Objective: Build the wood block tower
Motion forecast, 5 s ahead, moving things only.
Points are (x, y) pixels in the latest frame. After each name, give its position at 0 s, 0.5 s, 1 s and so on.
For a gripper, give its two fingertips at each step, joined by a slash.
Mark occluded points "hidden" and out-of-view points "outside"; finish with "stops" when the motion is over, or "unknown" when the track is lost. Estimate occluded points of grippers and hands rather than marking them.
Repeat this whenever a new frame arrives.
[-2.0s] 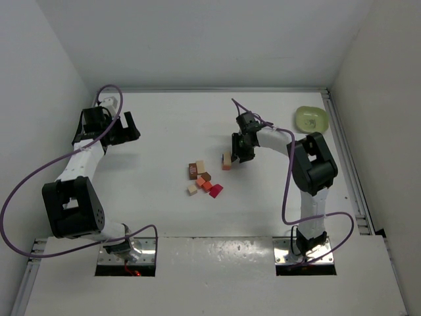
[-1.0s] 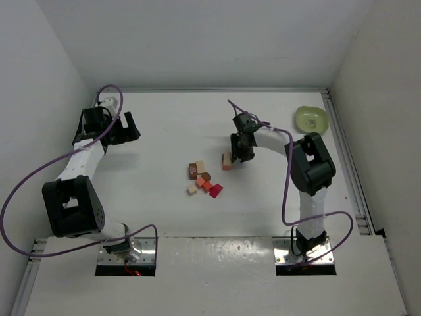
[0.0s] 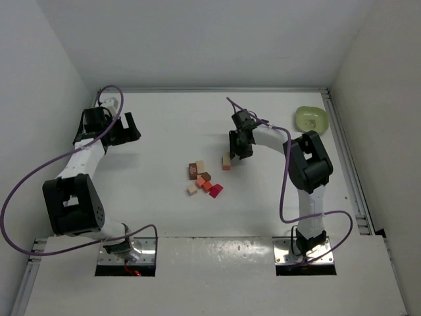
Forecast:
left gripper: (130, 113)/(140, 136) (130, 113)/(140, 136) (130, 113)/(140, 136) (130, 113)/(140, 136) (130, 114)/(141, 137) (130, 114)/(141, 137) (130, 114)/(141, 137) (130, 114)/(141, 137) (129, 119)/(140, 141) (124, 123)/(135, 146) (123, 125)/(134, 149)
right gripper: (231, 158)/(238, 159) (234, 160)/(241, 161) (234, 162)/(242, 163) (233, 164)/(241, 164) (232, 165)/(241, 165) (231, 165)/(241, 165) (231, 165)/(241, 165) (233, 166)/(241, 166) (259, 168)/(265, 168) (232, 165)/(243, 161) (197, 174)/(209, 166)

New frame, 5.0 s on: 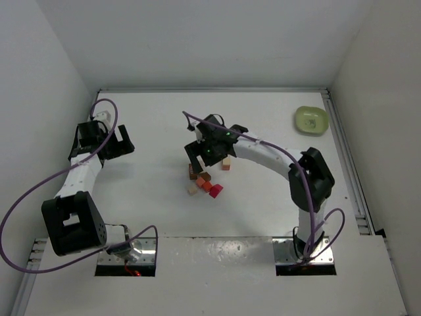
orange cube: (200, 182) (200, 182) (200, 182) (200, 182) hidden hidden hidden hidden (257, 179) stops
right gripper: (197, 173)/(209, 165) (198, 183)/(209, 175) (198, 186)/(210, 176) (197, 185)/(209, 176) (199, 185)/(209, 176) (201, 185)/(210, 176) (206, 181)/(214, 173) (242, 172)/(247, 164) (257, 182)/(255, 171) (257, 178)/(254, 167) (257, 180)/(252, 167)

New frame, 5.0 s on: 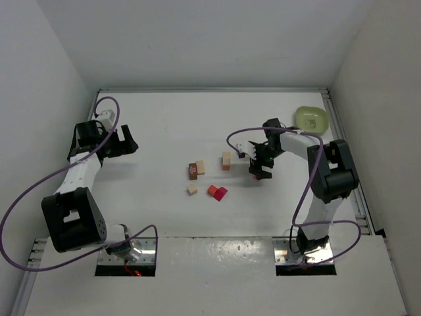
orange cube: (257, 176) (257, 175) (256, 173) (253, 164) (246, 159) (235, 159) (228, 160) stops
right gripper: (257, 180)/(252, 167) (257, 178)/(252, 167) (256, 176)/(252, 164) (254, 166)/(251, 155) (247, 162)/(244, 151) (237, 162)/(234, 150) (230, 162)/(227, 150) (228, 160)/(225, 149) stops

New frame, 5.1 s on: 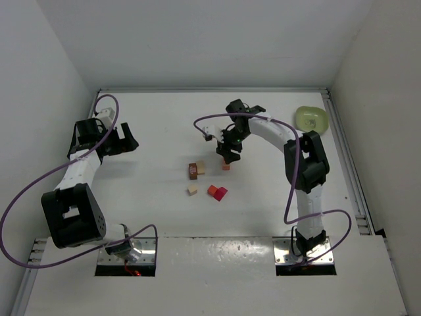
brown block with white print: (193, 171) (193, 171) (193, 171) (193, 171) (193, 171) (193, 171) (193, 170) (195, 168) (207, 140) (218, 144) (224, 144)
left gripper: (126, 123)/(138, 145) (126, 123)/(138, 145) (127, 123)/(139, 146) (129, 124)/(140, 147) (158, 137)/(162, 157) (190, 158)/(187, 173) (194, 162)/(191, 174) (199, 164)/(196, 174) (207, 136)/(205, 146) (220, 139)/(217, 150) (231, 139)/(225, 152)
right gripper: (227, 163)/(222, 151) (228, 164)/(222, 152) (229, 158)/(219, 148) (233, 145)/(217, 140) (254, 141)/(237, 136) (277, 150)/(263, 146) (282, 154)/(267, 150) (285, 157)/(271, 153) stops

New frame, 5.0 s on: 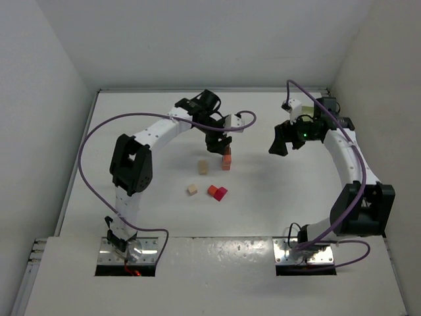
brown block with white print: (224, 144) (226, 148) (227, 151) stops
left gripper: (231, 139)/(225, 152) (233, 142)/(225, 155) (234, 142)/(226, 156) (235, 143)/(226, 157) (236, 144)/(226, 158) (233, 140)/(224, 154) (223, 121)/(218, 133) (195, 148)/(192, 153) (205, 151)/(204, 155) (215, 151)/(215, 155) (220, 151)/(220, 155)
right gripper: (285, 155)/(269, 151) (286, 153)/(271, 149) (286, 152)/(270, 149) (285, 151)/(270, 148) (285, 151)/(270, 148) (284, 151)/(269, 147) (281, 147)/(267, 144) (274, 147)/(262, 145) (267, 151)/(260, 149) stops

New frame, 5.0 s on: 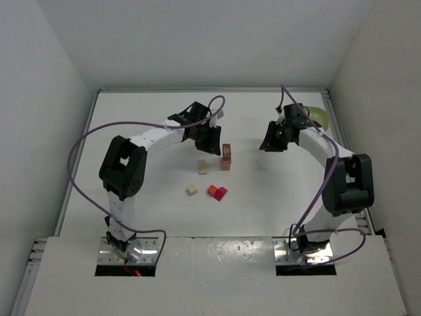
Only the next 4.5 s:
left gripper: (220, 151)/(220, 155) (221, 152)/(221, 156) (222, 152)/(222, 156) (218, 150)/(217, 154) (219, 145)/(219, 149) (221, 145)/(221, 149) (221, 145)/(221, 149) (219, 140)/(218, 148) (194, 130)/(196, 147) (163, 121)/(167, 146)
right gripper: (266, 151)/(260, 149) (266, 151)/(260, 149) (266, 151)/(260, 149) (266, 151)/(260, 149) (266, 151)/(260, 149) (266, 151)/(260, 149) (266, 151)/(260, 149) (266, 151)/(260, 149) (264, 166)/(254, 163) (248, 191)/(236, 184)

